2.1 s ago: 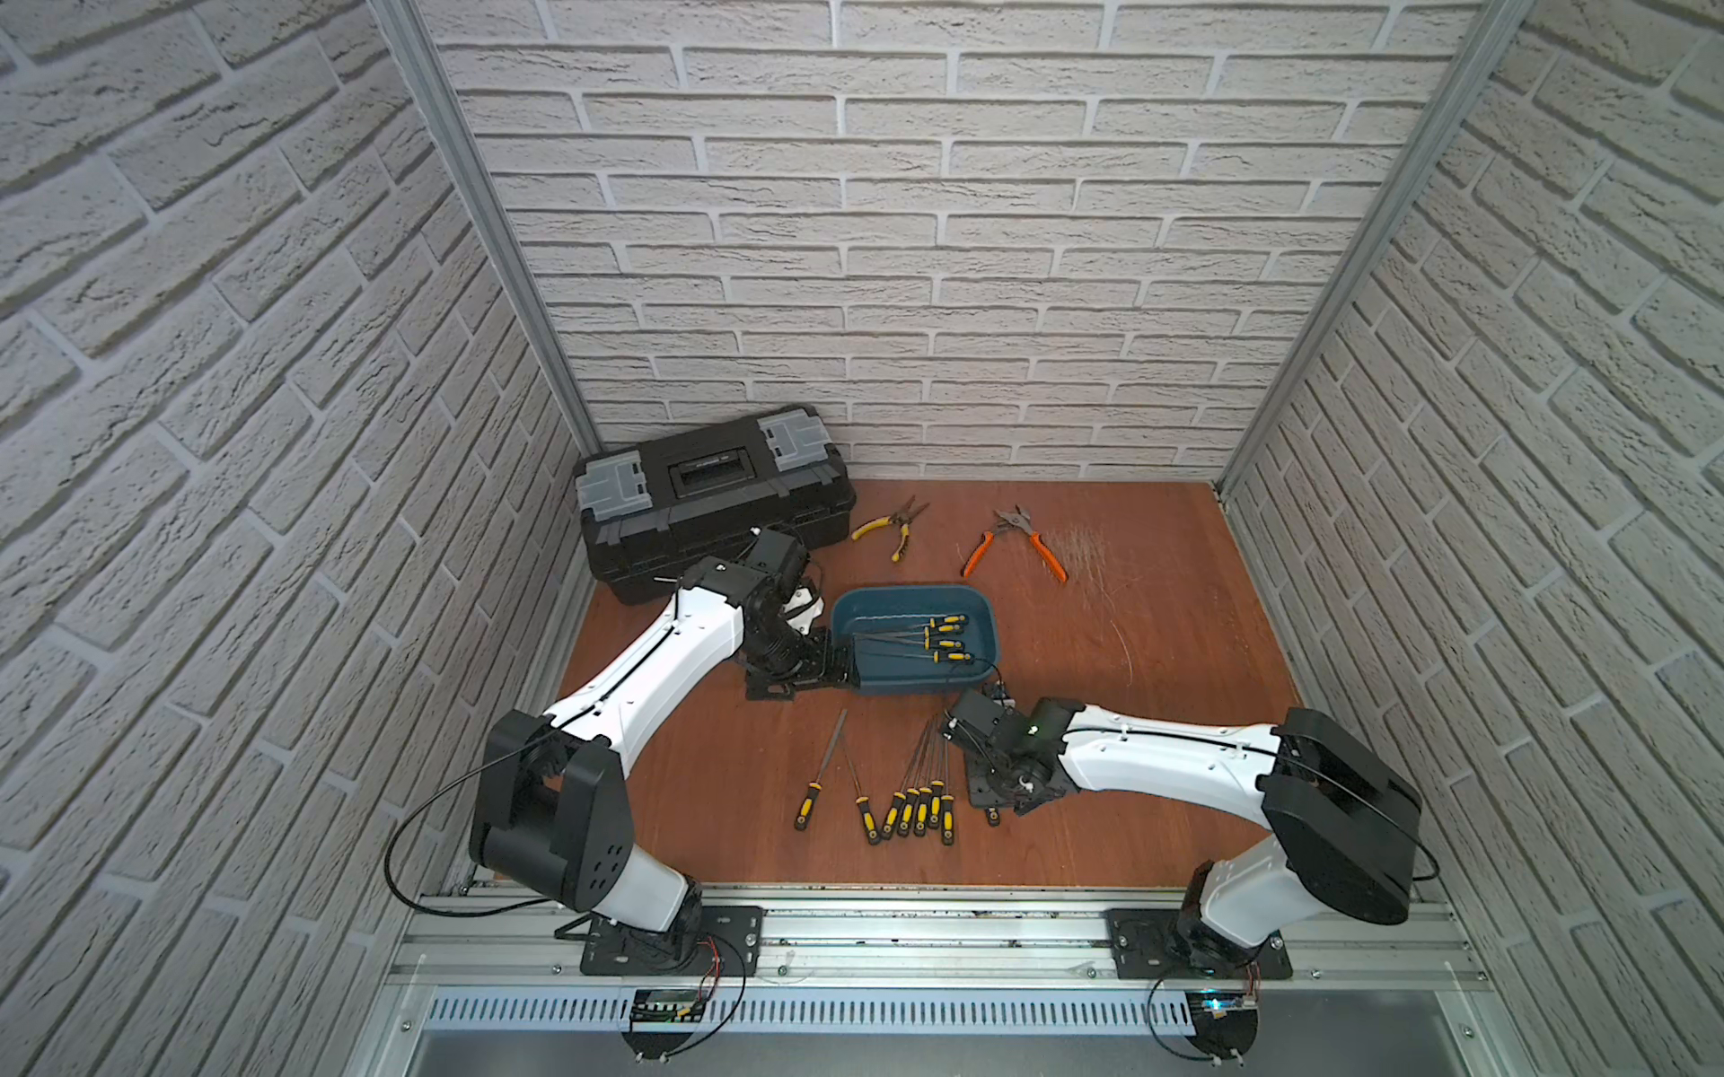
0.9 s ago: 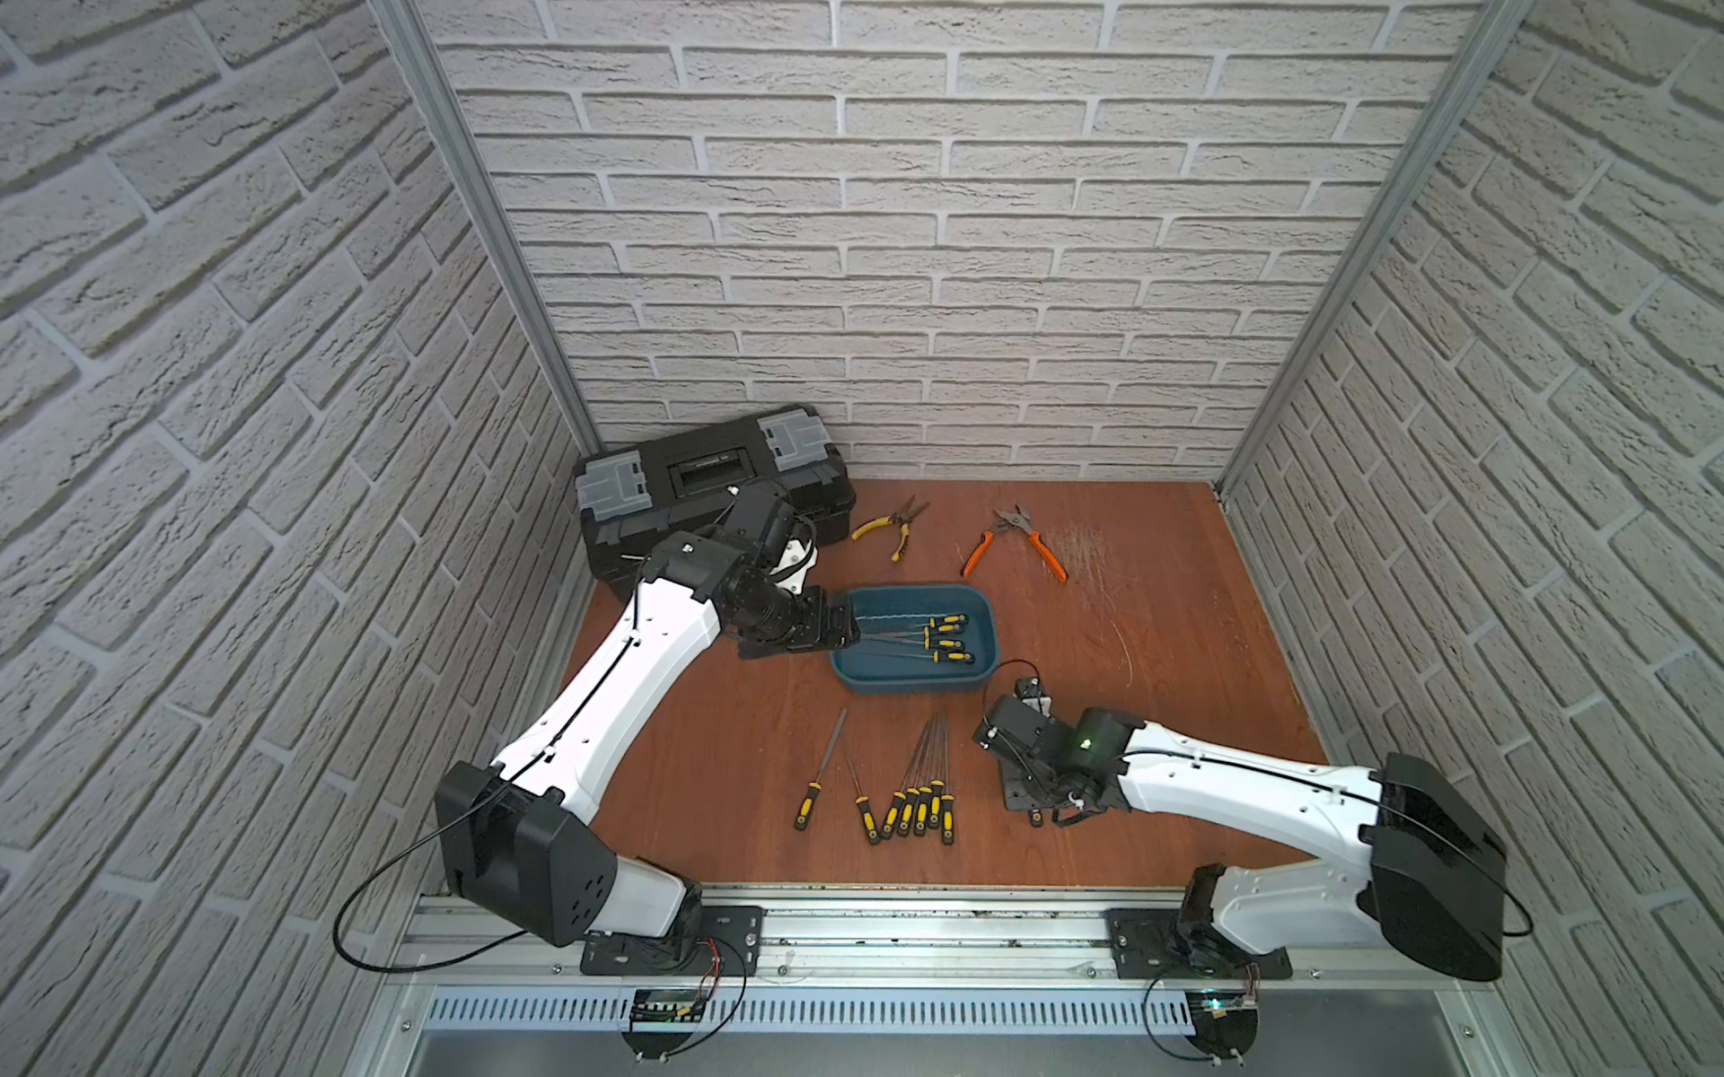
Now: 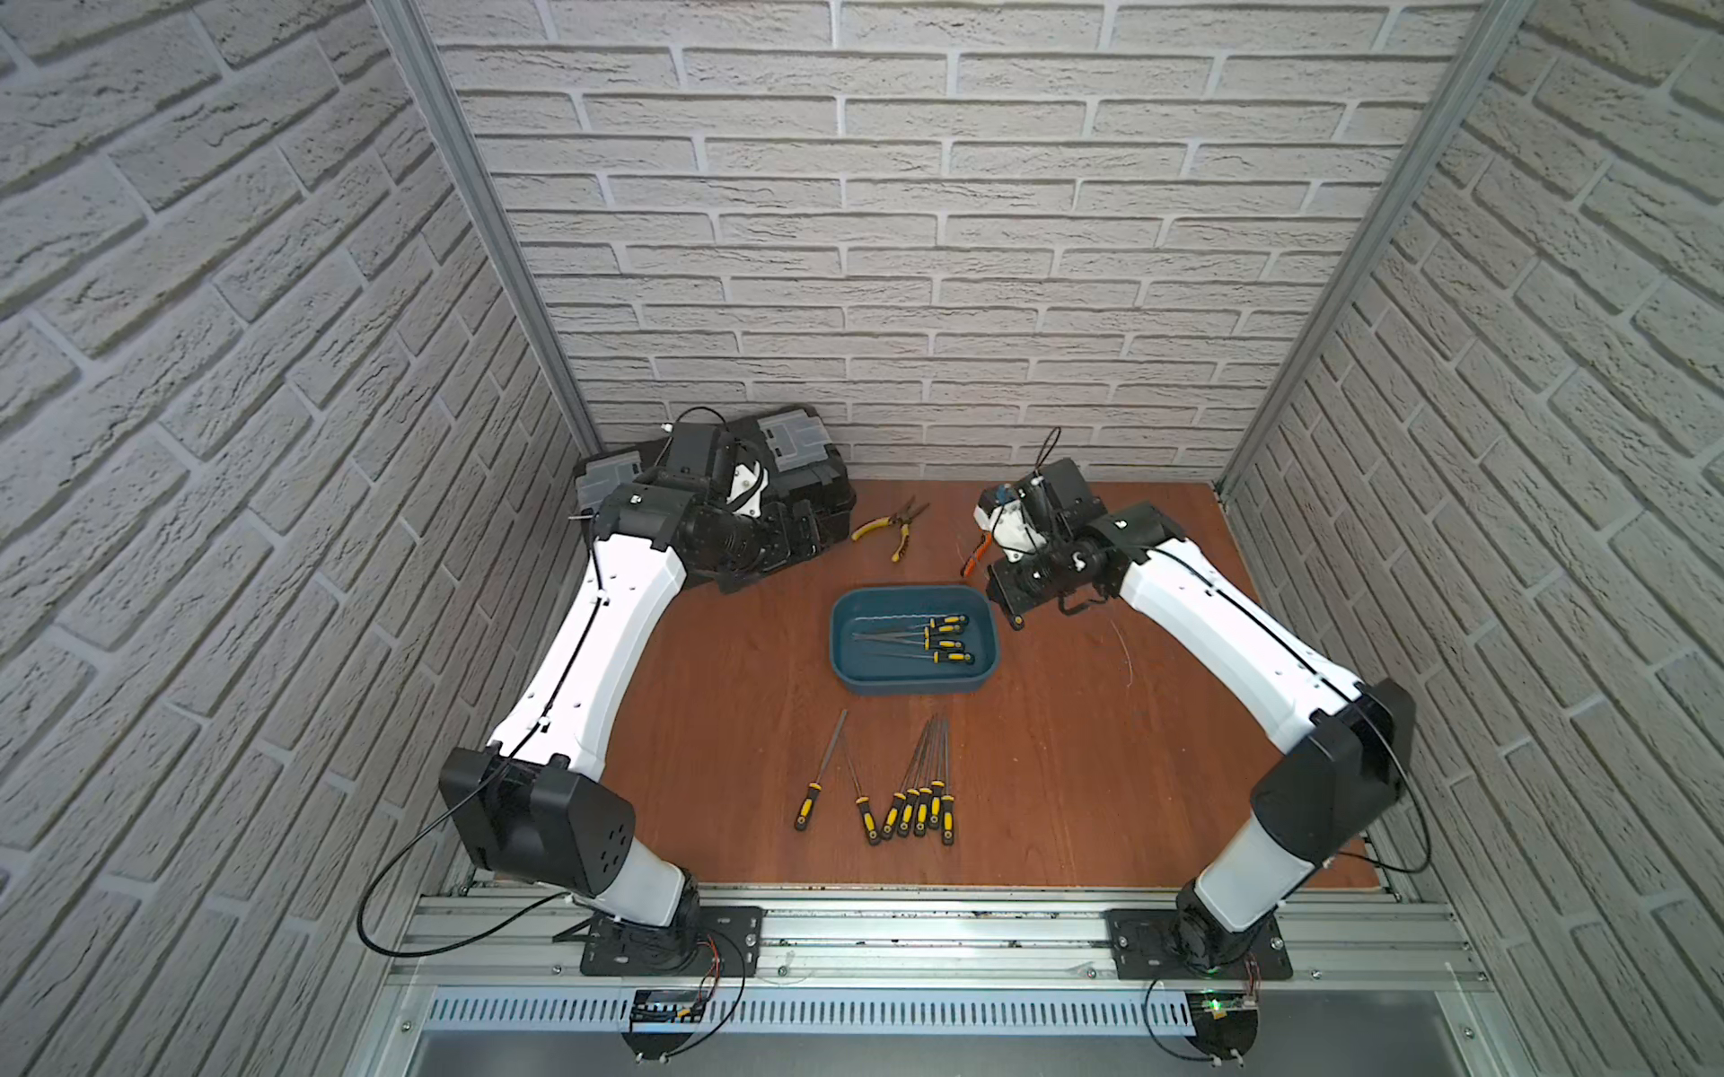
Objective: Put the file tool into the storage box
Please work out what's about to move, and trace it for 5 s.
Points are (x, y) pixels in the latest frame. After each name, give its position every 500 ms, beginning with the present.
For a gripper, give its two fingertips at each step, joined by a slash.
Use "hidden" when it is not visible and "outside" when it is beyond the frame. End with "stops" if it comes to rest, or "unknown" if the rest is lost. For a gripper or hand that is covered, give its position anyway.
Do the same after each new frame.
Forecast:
file with yellow-black handle: (991, 579) (935, 611) (914, 651) (913, 667) stops
left gripper: (814, 530)/(819, 555) (810, 551)/(817, 575) (821, 566)/(829, 591) (829, 567)/(837, 591) (833, 580)/(838, 605) (837, 616)/(839, 642) (841, 647)/(841, 671) (829, 651)/(831, 675) (832, 640)/(835, 662) (835, 631)/(838, 654) (824, 621)/(829, 645)
right gripper: (1005, 617)/(1018, 611) (956, 633)/(970, 627) (935, 661)/(950, 654) (937, 646)/(959, 642) (981, 648)/(994, 631) (1026, 704)/(1034, 682) (993, 782)/(1015, 787) (946, 814)/(970, 817) (948, 822)/(973, 826) stops

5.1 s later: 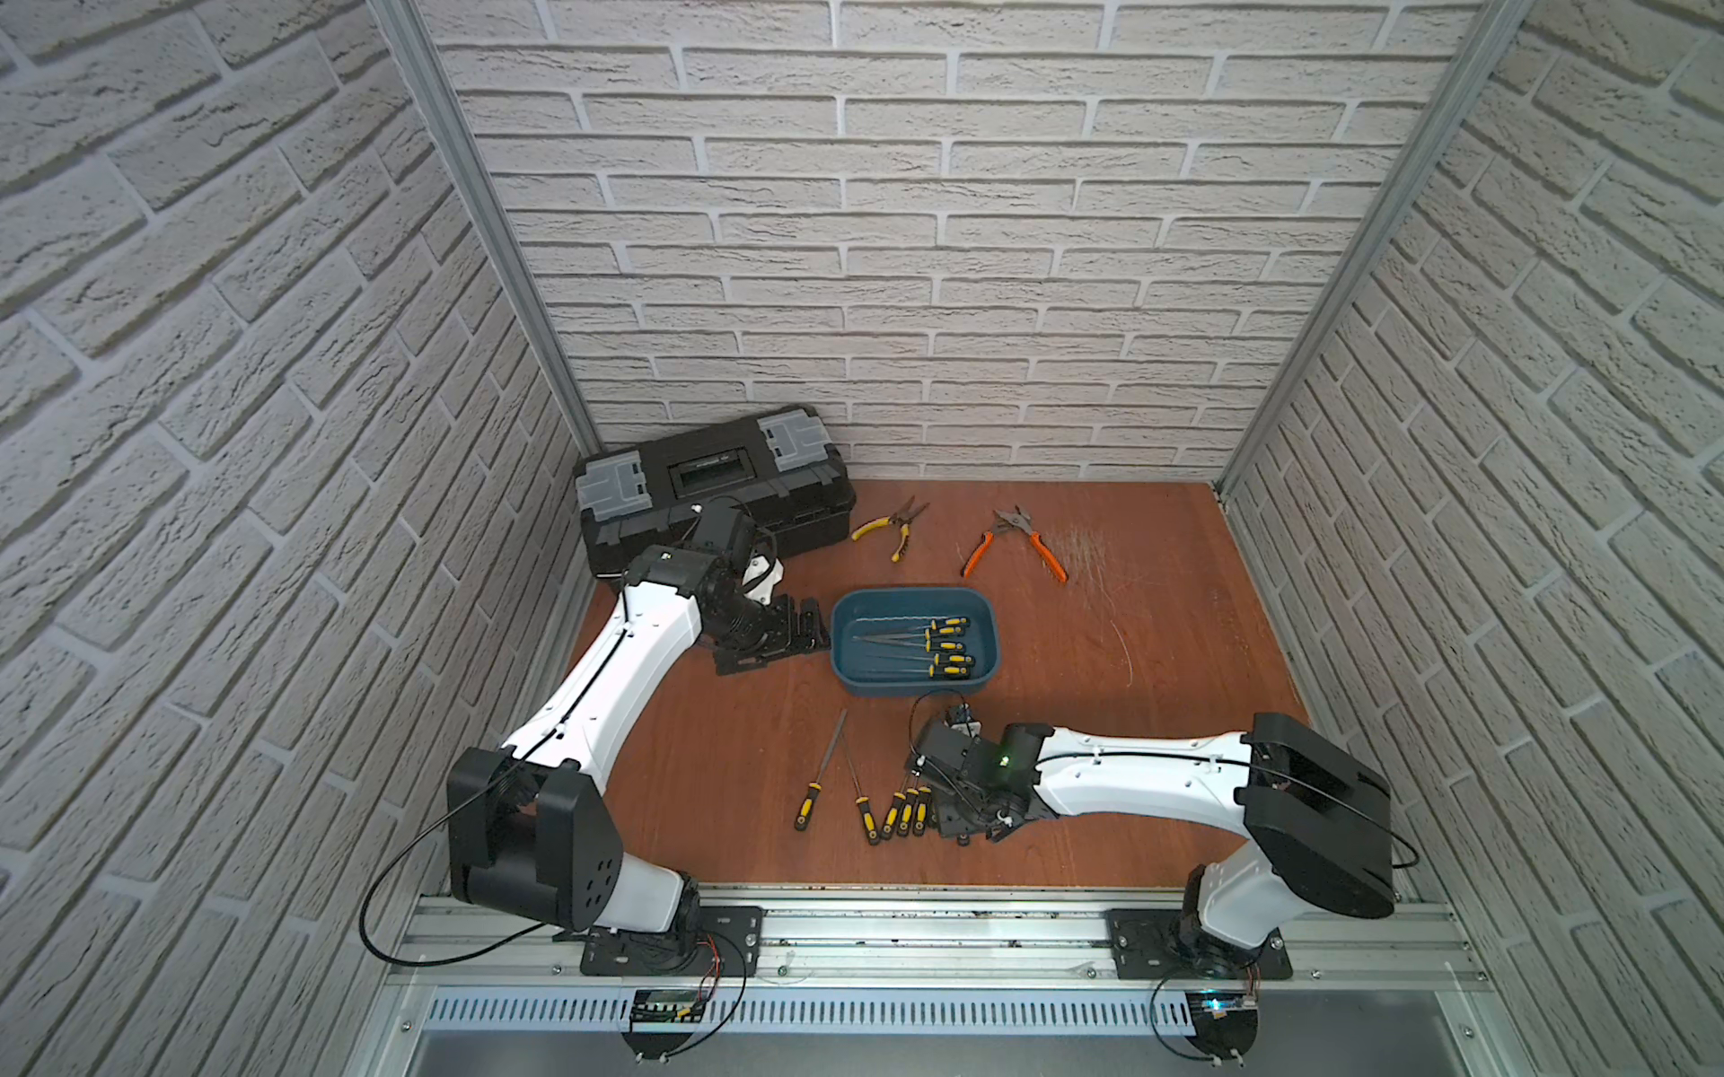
file with yellow-black handle: (954, 784) hidden hidden (1061, 687) (959, 614) (920, 623) (906, 656) (897, 670) stops
left gripper: (822, 619)/(827, 644) (827, 592)/(832, 617) (859, 587)/(865, 614) (838, 552)/(846, 576) (814, 533)/(820, 557) (800, 530)/(808, 554) (803, 534)/(811, 559) (811, 540)/(817, 565) (814, 557)/(822, 581) (816, 590)/(824, 614) (835, 594)/(842, 618)
right gripper: (945, 829)/(967, 832) (959, 835)/(973, 837) (1010, 824)/(1024, 827) (1056, 740)/(1069, 743) (975, 653)/(989, 647) (948, 646)/(961, 638) (932, 669)/(949, 663) (936, 666)/(959, 664) (969, 735)/(991, 738) (931, 821)/(953, 823) (926, 815)/(950, 820)

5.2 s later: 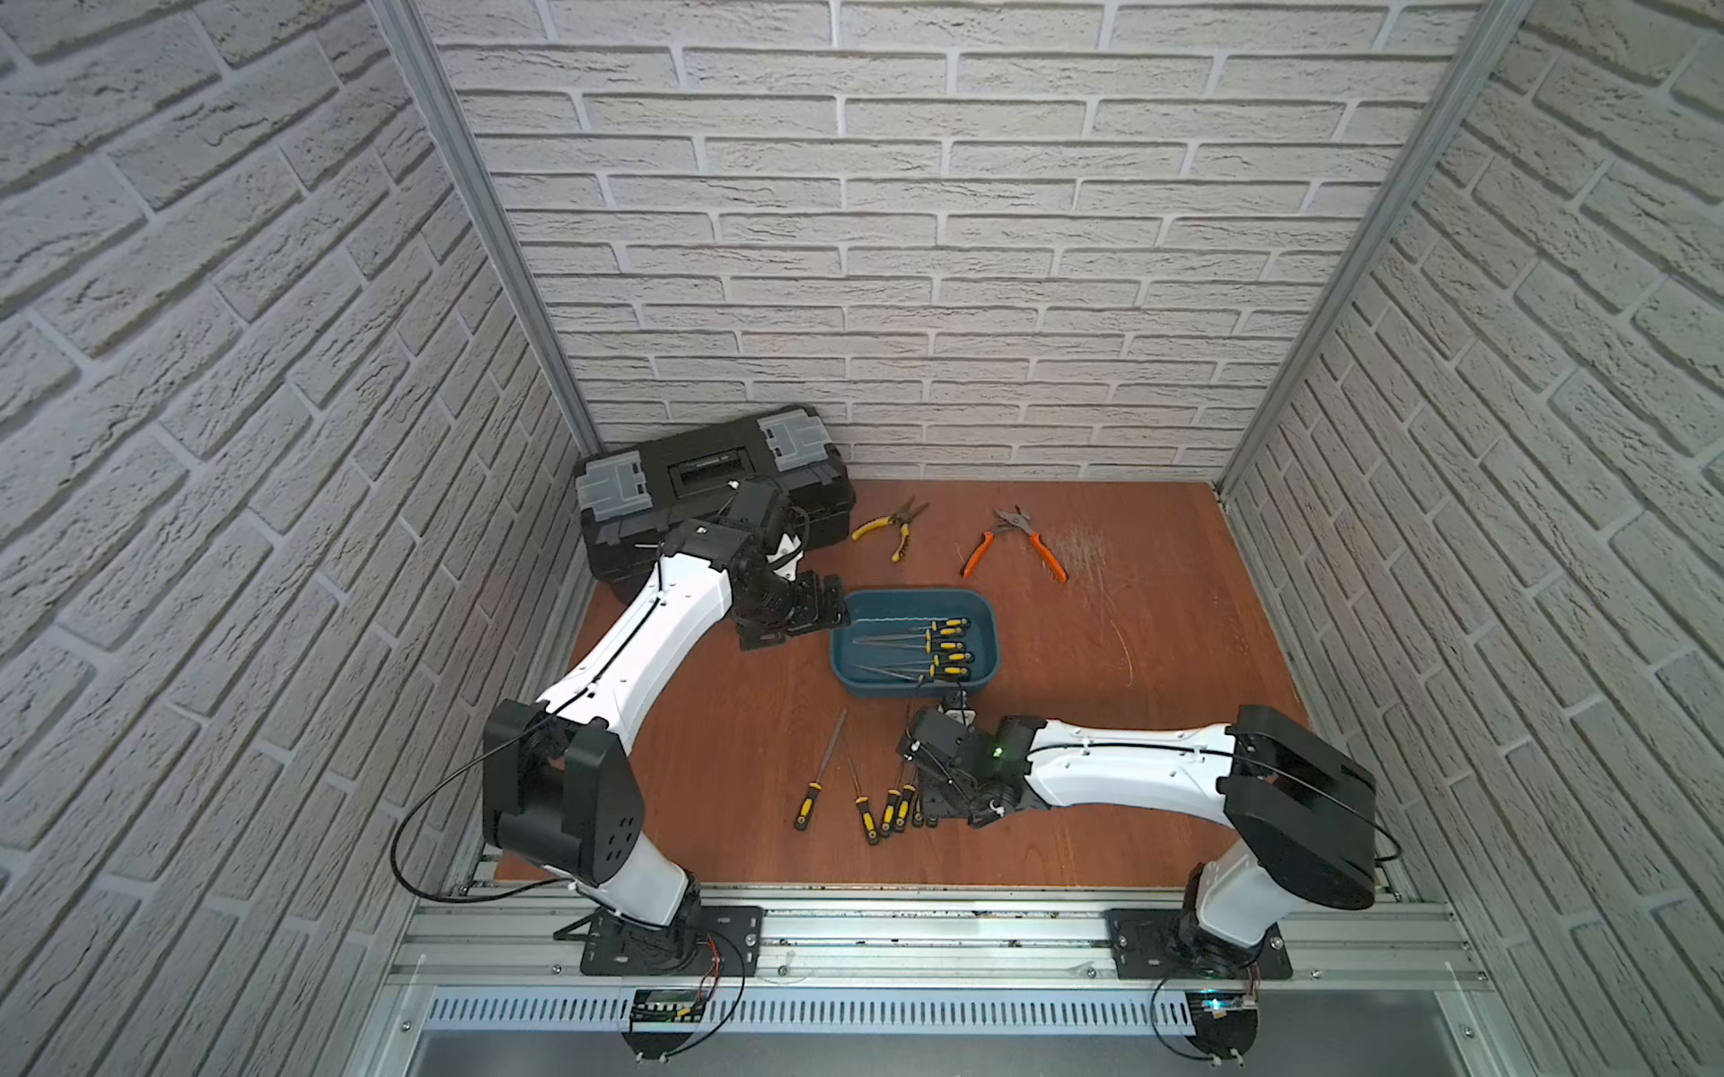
file with yellow-black handle: hidden (959, 765) (959, 765) (959, 765) hidden (1056, 676) (935, 600) (916, 638) stops
left gripper: (843, 595)/(849, 619) (843, 584)/(849, 609) (843, 584)/(849, 609) (847, 576)/(853, 601) (853, 564)/(859, 588) (824, 533)/(830, 557) (792, 528)/(800, 552) (797, 533)/(805, 557) (813, 548)/(821, 572) (843, 559)/(850, 584) (868, 569)/(874, 593)
right gripper: (924, 813)/(948, 819) (962, 819)/(983, 821) (964, 824)/(983, 826) (975, 821)/(989, 823) (1016, 819)/(1029, 821) (1051, 727)/(1064, 730) (954, 633)/(967, 625) (945, 660)/(959, 652) (951, 648)/(969, 641) (976, 674)/(996, 673) (994, 752)/(1014, 758)

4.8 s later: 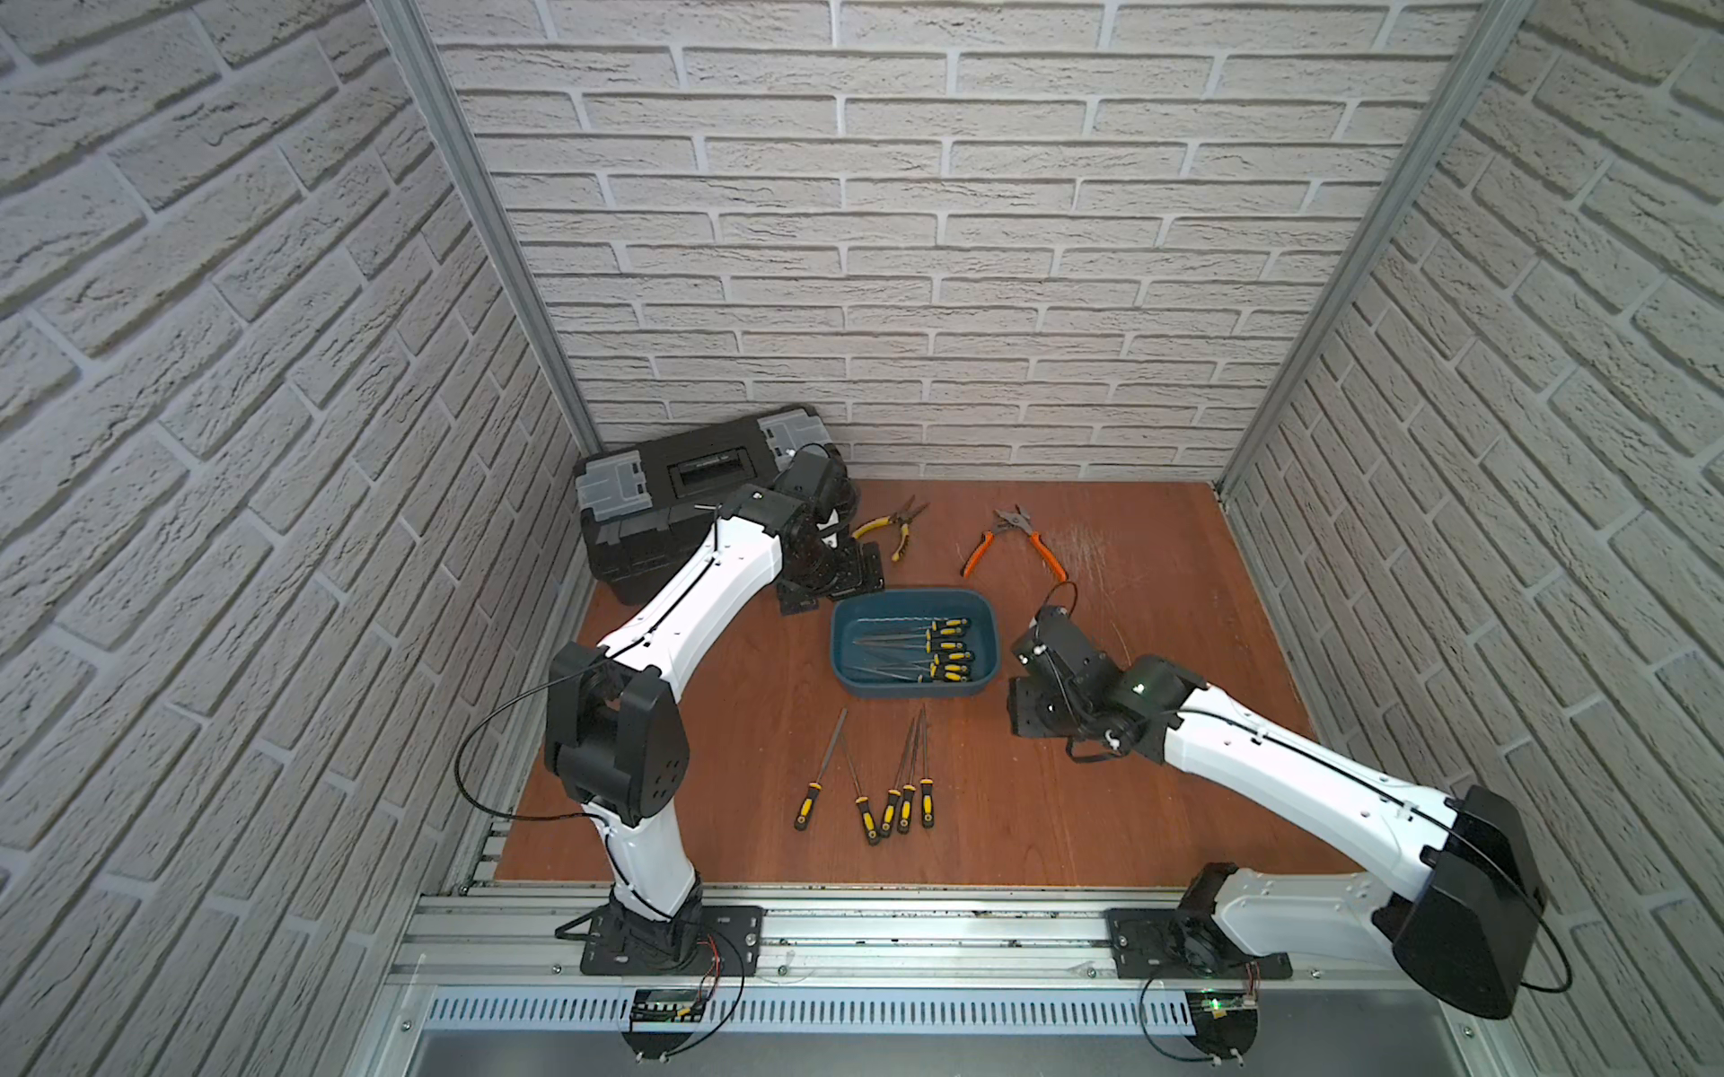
file with yellow-black handle: (927, 773) (927, 773) (927, 773) (935, 773) (935, 773) (932, 775) hidden hidden hidden hidden (913, 654)
left gripper: (878, 563)/(884, 587) (849, 582)/(854, 606) (827, 576)/(835, 598) (854, 574)/(862, 598) (854, 582)/(859, 606) (865, 587)/(867, 614) (839, 568)/(843, 595) (814, 549)/(819, 576) stops
right gripper: (1013, 730)/(1032, 735) (956, 797)/(978, 802) (913, 805)/(937, 808) (935, 819)/(956, 821) (937, 821)/(956, 824) (929, 845)/(943, 848) (963, 843)/(976, 845) (997, 840)/(1010, 843) (979, 784)/(992, 783) (961, 727)/(974, 722) (943, 670)/(956, 662)

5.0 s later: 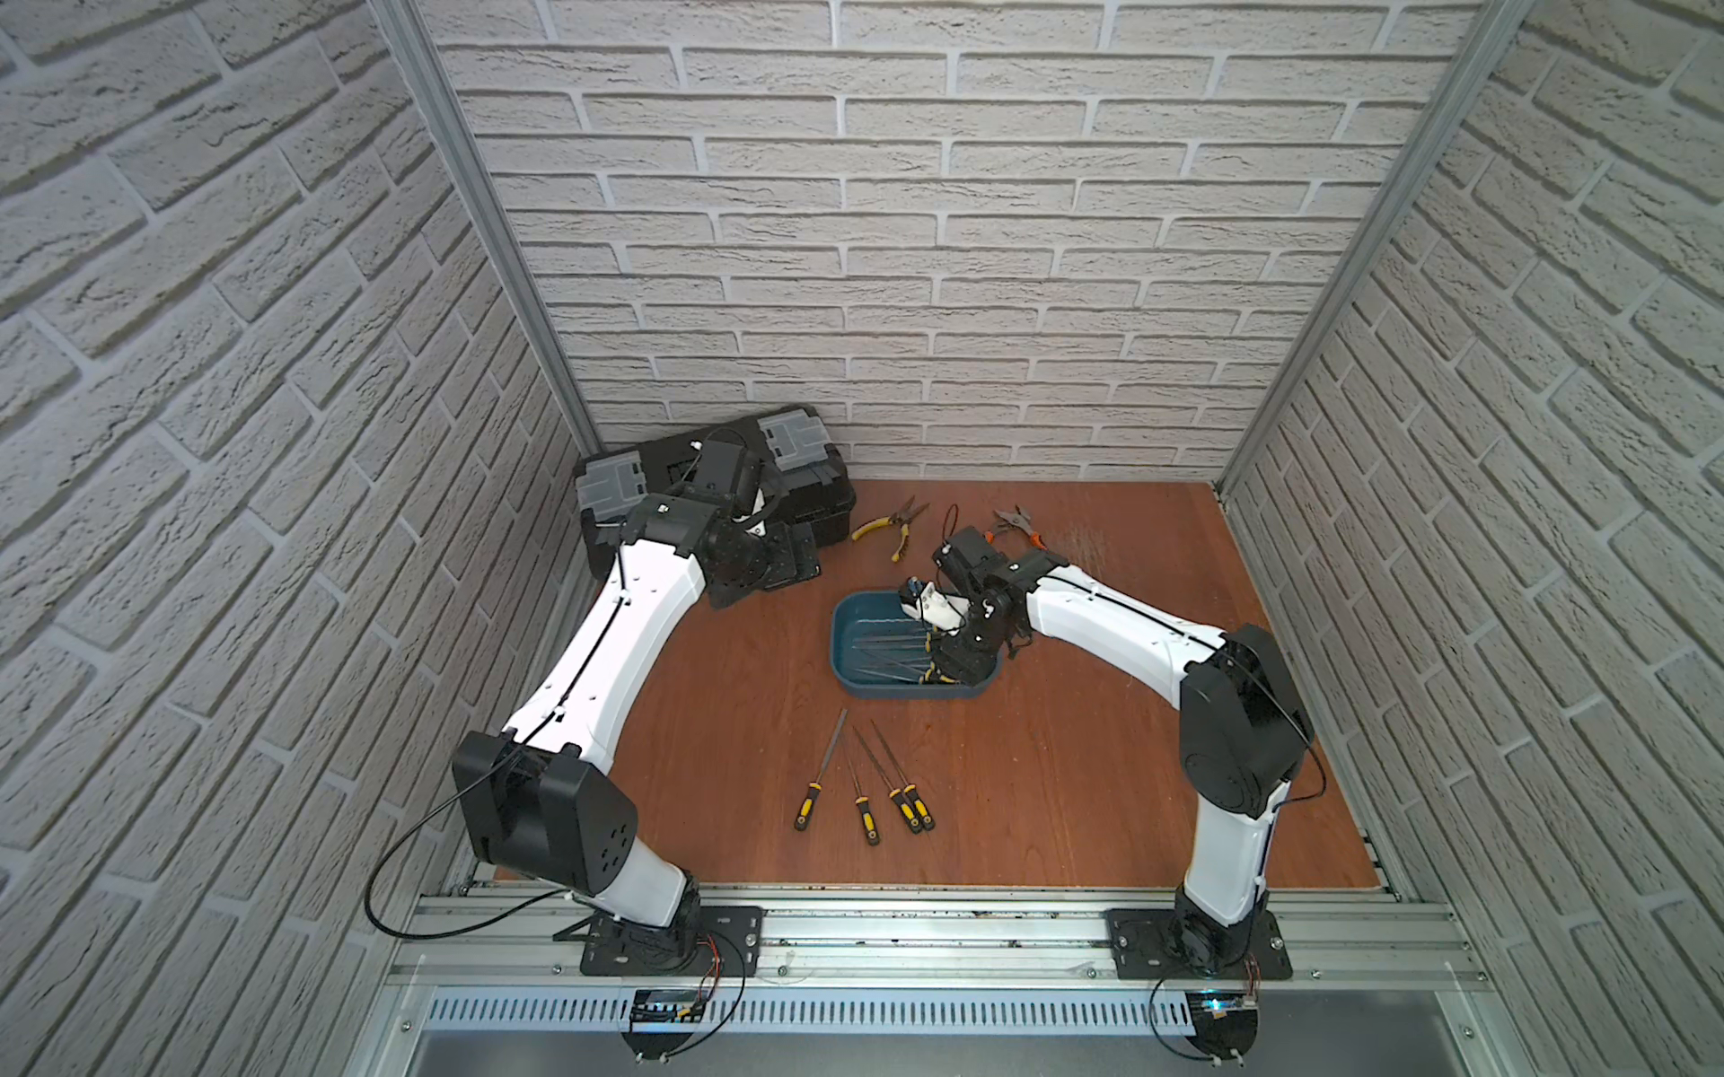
left gripper: (814, 547)/(819, 574) (820, 540)/(826, 565) (823, 541)/(828, 565) (827, 553)/(833, 577) (835, 576)/(841, 601) (823, 589)/(828, 615) (817, 593)/(823, 620) (824, 595)/(829, 622) (827, 598)/(832, 625) (846, 592)/(846, 619) (843, 563)/(846, 590)
right gripper: (943, 670)/(956, 662) (954, 659)/(974, 653) (963, 710)/(984, 709) (939, 793)/(962, 795) (918, 842)/(941, 845) (919, 864)/(941, 863) (917, 855)/(939, 854) (906, 836)/(927, 836) (905, 835)/(919, 835) (964, 845)/(978, 845) (1024, 843)/(1037, 840)

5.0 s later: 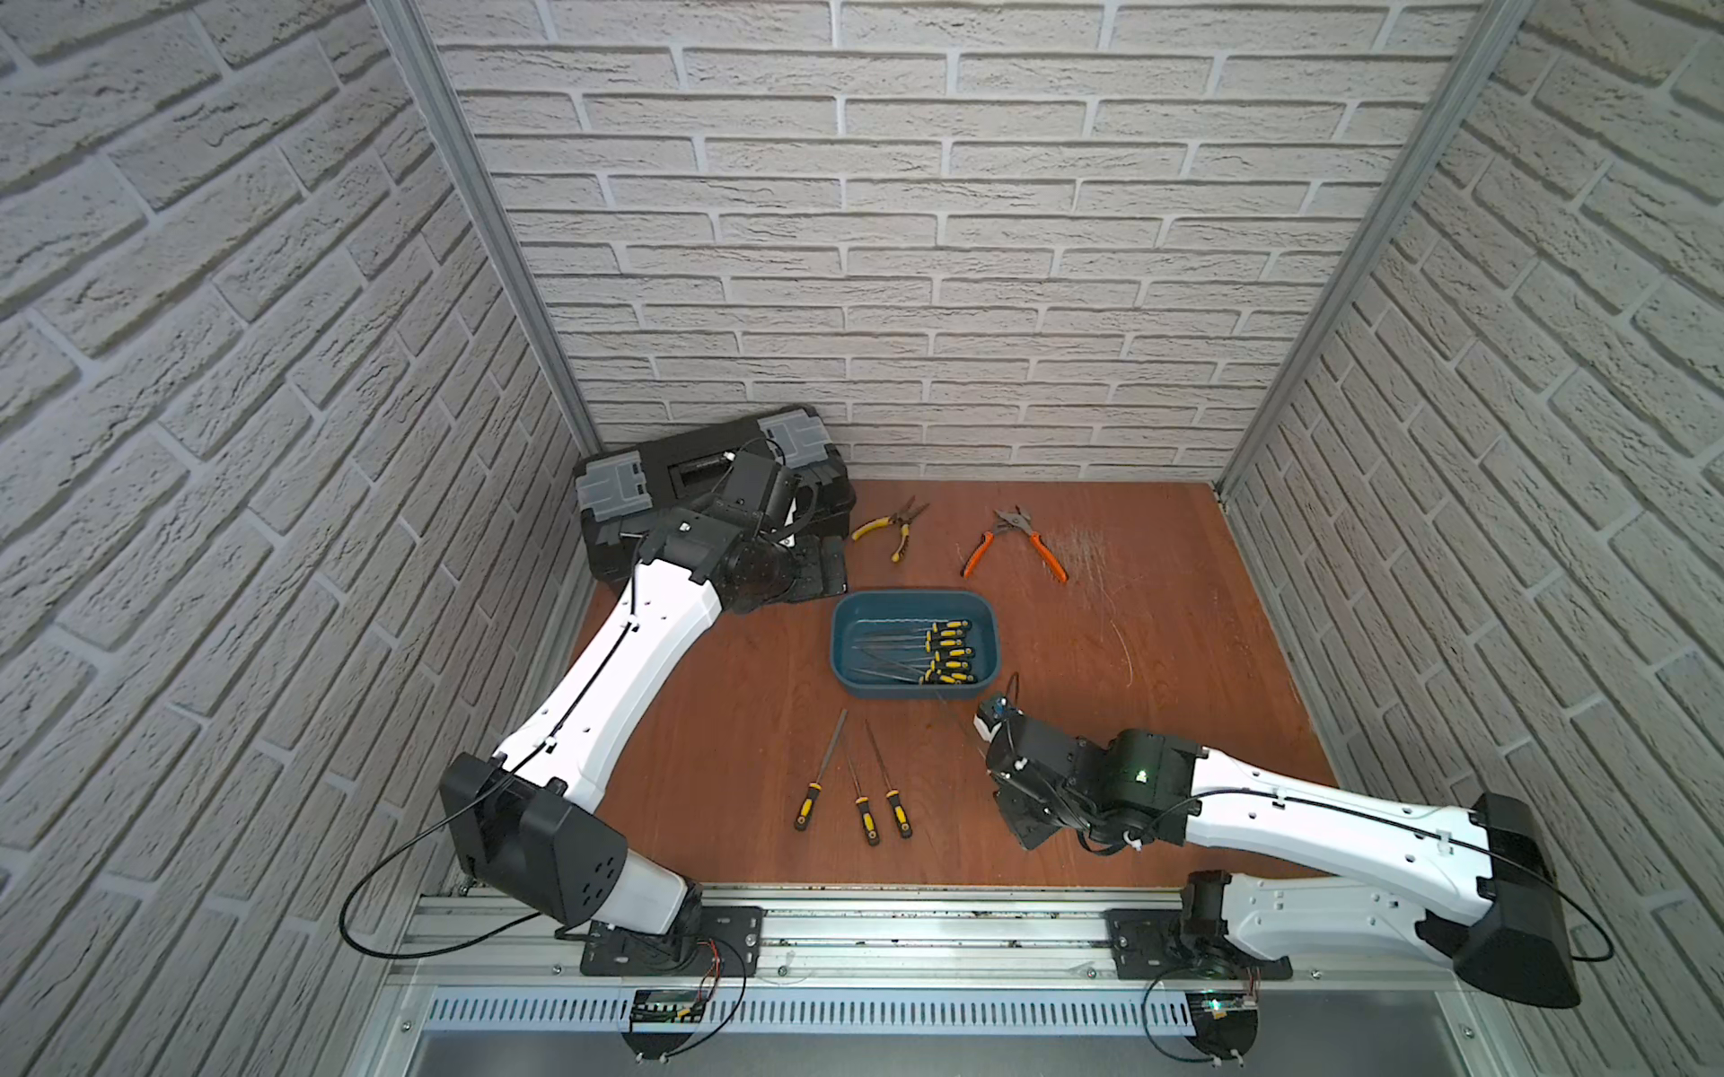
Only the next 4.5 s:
left gripper: (843, 563)/(846, 590) (836, 552)/(840, 578) (829, 541)/(835, 566) (822, 530)/(830, 555) (825, 529)/(833, 553) (816, 548)/(824, 572) (774, 591)/(785, 615) (764, 597)/(775, 621) (776, 591)/(787, 615) (807, 585)/(813, 610)
right gripper: (1024, 843)/(1037, 840) (998, 784)/(1011, 779) (972, 724)/(985, 718) (945, 665)/(959, 657) (971, 667)/(989, 662) (981, 721)/(1003, 721) (943, 807)/(965, 810) (890, 822)/(914, 822) (880, 830)/(904, 828) (898, 836)/(915, 836)

